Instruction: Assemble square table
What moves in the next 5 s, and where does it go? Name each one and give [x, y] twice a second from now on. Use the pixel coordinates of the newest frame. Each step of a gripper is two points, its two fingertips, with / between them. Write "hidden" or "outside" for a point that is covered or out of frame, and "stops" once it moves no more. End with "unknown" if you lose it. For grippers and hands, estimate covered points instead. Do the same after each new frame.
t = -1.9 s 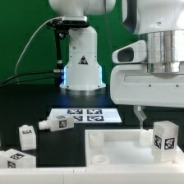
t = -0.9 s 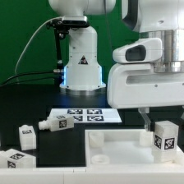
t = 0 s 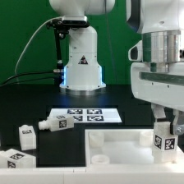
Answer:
gripper: [164, 128]/[175, 132] [154, 130]/[181, 133] [147, 132]/outside [147, 132]/[178, 129] [155, 131]/[171, 130] [156, 129]/[172, 131] [158, 128]/[170, 131] [165, 128]/[166, 132] [162, 127]/[179, 134] [154, 129]/outside [151, 131]/outside

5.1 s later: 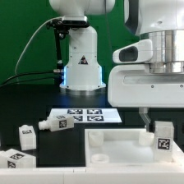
white table leg: [164, 142] [161, 142] [159, 142] [161, 142] stops
gripper: [152, 131]/outside [152, 131]/[170, 134] [151, 131]/[168, 133] [141, 125]/[178, 128] [121, 125]/[161, 127] [95, 128]/[135, 128] [46, 138]/[83, 132] [38, 141]/[73, 133] outside/[24, 144] outside/[29, 150] outside/[27, 154]

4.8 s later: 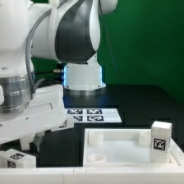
white table leg: [17, 162] [17, 162] [37, 142] [63, 122] [78, 113] [87, 114] [98, 114] [103, 117] [104, 120] stops
gripper: outside/[30, 153] [6, 161]/[21, 156] [34, 129]/[49, 127] [46, 124]/[60, 123] [72, 109]/[85, 108] [90, 104]/[102, 104] [96, 106]/[108, 106] [98, 118]/[109, 118] [95, 116]/[113, 117] [91, 109]/[117, 110] [94, 110]/[120, 108]

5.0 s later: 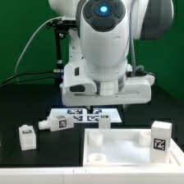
white table leg: [105, 122] [105, 122] [105, 122] [107, 111] [109, 100] [112, 92] [111, 97] [109, 102] [103, 110] [96, 117] [96, 126]
gripper: [94, 110]/[120, 108] [95, 114]/[121, 114] [94, 116]/[120, 117] [91, 121]/[116, 123] [99, 121]/[110, 122] [105, 96]/[118, 96] [106, 97]/[119, 95] [98, 99]/[113, 98] [84, 102]/[101, 102] [87, 112]/[104, 112] [84, 124]/[100, 124]

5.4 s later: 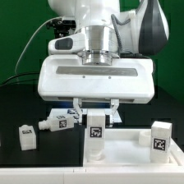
white table leg: [95, 133] [98, 133] [100, 136] [101, 136] [103, 135] [103, 135] [102, 135] [98, 135] [96, 138] stops
white square tabletop: [131, 149] [131, 149] [131, 148] [131, 147] [132, 147] [132, 147] [132, 148] [131, 148] [128, 149] stops
gripper: [87, 125]/[103, 126] [91, 126]/[108, 127] [91, 129]/[107, 130] [93, 129]/[109, 130] [89, 131]/[125, 130] [87, 133]/[124, 131] [84, 128]/[112, 127] [92, 127]/[106, 128] [93, 129]/[102, 133] [95, 131]/[100, 136] [83, 131]/[110, 136]

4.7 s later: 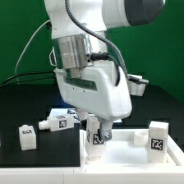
white table leg: [158, 142] [158, 142] [158, 142] [160, 142] [163, 142] stops
white table leg: [97, 138] [97, 138] [97, 139] [98, 139] [100, 139] stops
white square tabletop: [127, 150] [127, 150] [127, 150] [129, 149] [132, 150] [133, 150] stops
gripper: [88, 130]/[103, 138] [80, 132]/[112, 136] [78, 134]/[115, 132] [88, 134]/[105, 134] [94, 132]/[104, 136] [91, 131]/[105, 138] [83, 131]/[119, 133] [84, 131]/[121, 127] [93, 130]/[111, 130] [93, 130]/[108, 132] [93, 129]/[98, 134]

